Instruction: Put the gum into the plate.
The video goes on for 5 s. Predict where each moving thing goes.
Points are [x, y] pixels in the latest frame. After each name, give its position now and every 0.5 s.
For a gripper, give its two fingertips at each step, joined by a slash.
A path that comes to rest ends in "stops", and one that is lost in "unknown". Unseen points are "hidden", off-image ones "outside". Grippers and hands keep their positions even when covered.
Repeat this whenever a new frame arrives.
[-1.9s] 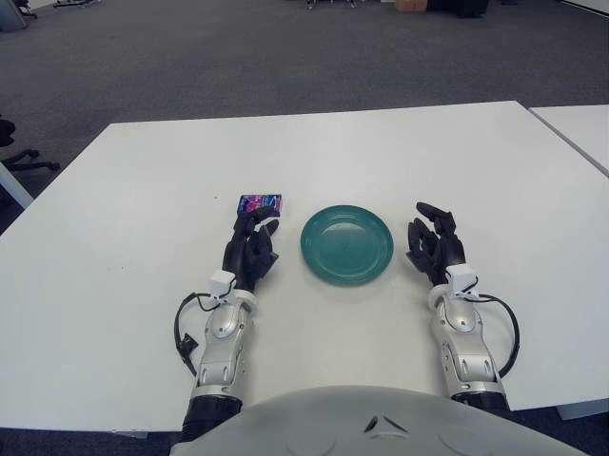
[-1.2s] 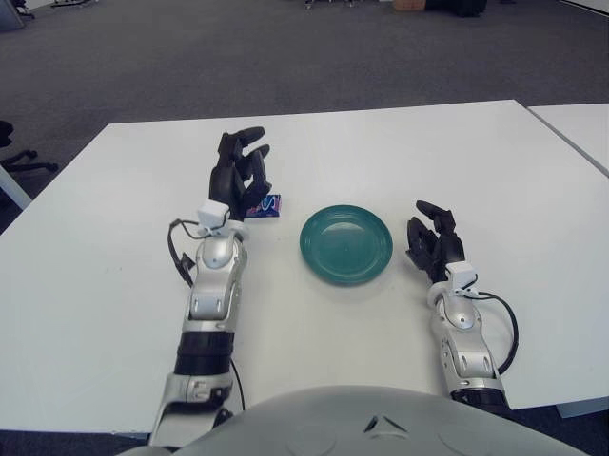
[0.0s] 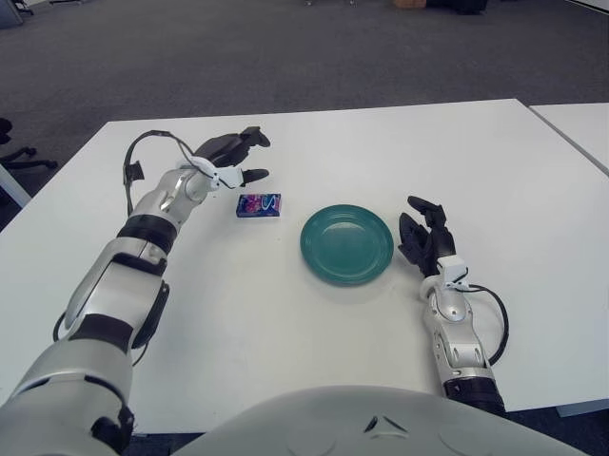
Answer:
left gripper: [268, 173]/[269, 145] [266, 198]/[270, 170] [274, 203]/[278, 177] [274, 215]/[278, 188] [275, 222]/[278, 192] [274, 224]/[276, 193] [268, 222]/[271, 196] [261, 220]/[266, 200] [253, 217]/[261, 202] [245, 215]/[256, 204] [243, 205]/[258, 198]
right gripper: [402, 215]/[408, 199] [406, 216]/[414, 199] [404, 216]/[412, 199] [406, 215]/[414, 199] [406, 215]/[415, 199] [411, 218]/[422, 201] [414, 220]/[426, 203] [416, 222]/[430, 204] [418, 222]/[433, 203] stops

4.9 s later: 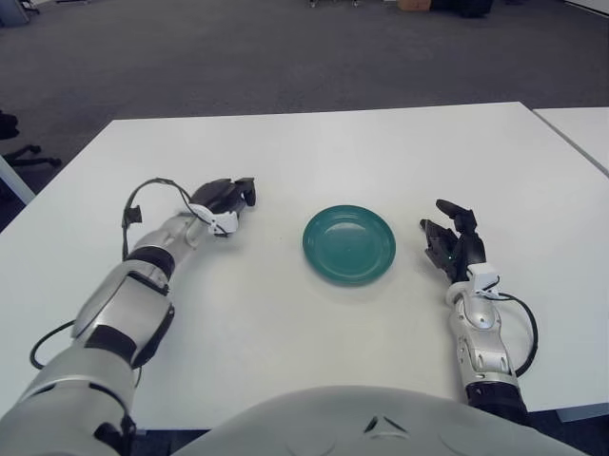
blue and pink gum pack: hidden [260, 199] [276, 200] [289, 201] hidden hidden [289, 201] stops
left gripper: [238, 213]/[252, 205] [262, 175]/[279, 169] [289, 183]/[308, 179] [314, 191]/[336, 187] [330, 194]/[351, 193] [330, 193]/[349, 189] [320, 180]/[333, 151] [310, 187]/[321, 132] [304, 192]/[313, 132] [300, 198]/[310, 146] [299, 213]/[309, 165]
right gripper: [421, 221]/[437, 201] [418, 218]/[433, 199] [416, 216]/[431, 198] [414, 215]/[429, 198] stops

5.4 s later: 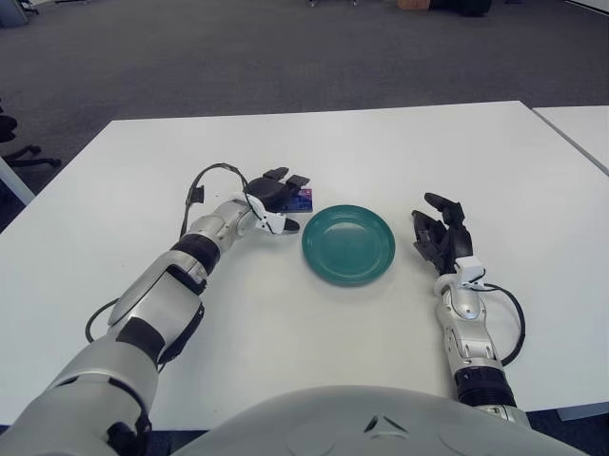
blue and pink gum pack: [289, 201] [286, 203] [279, 207] [277, 203] [276, 194] [278, 177] [291, 162] [314, 179] [335, 202] [339, 214] [339, 226]
left gripper: [299, 227]/[309, 180] [297, 225]/[300, 186] [292, 223]/[292, 194] [289, 220]/[292, 190] [288, 211]/[292, 180] [291, 195]/[296, 163] [304, 181]/[309, 148] [323, 199]/[332, 165] [338, 223]/[353, 191] [341, 234]/[362, 199] [343, 243]/[372, 197]

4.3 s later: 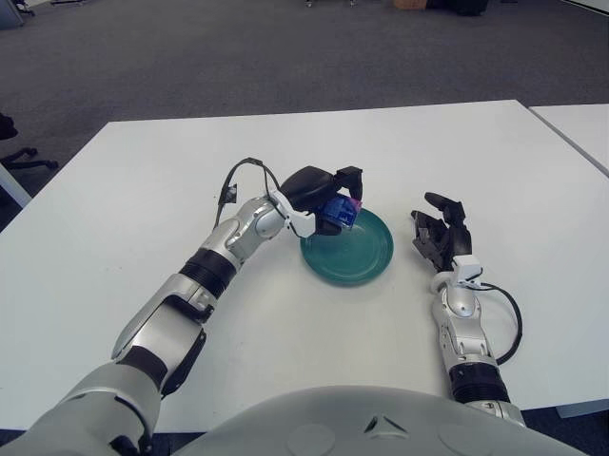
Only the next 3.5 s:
blue and pink gum pack: [339, 209] [339, 221] [339, 233] [339, 240] stops
left gripper: [340, 231]/[358, 199] [342, 240]/[368, 198] [345, 248]/[378, 197] [346, 245]/[378, 184] [344, 223]/[364, 156] [320, 224]/[331, 166] [297, 225]/[298, 177] [284, 226]/[279, 183]

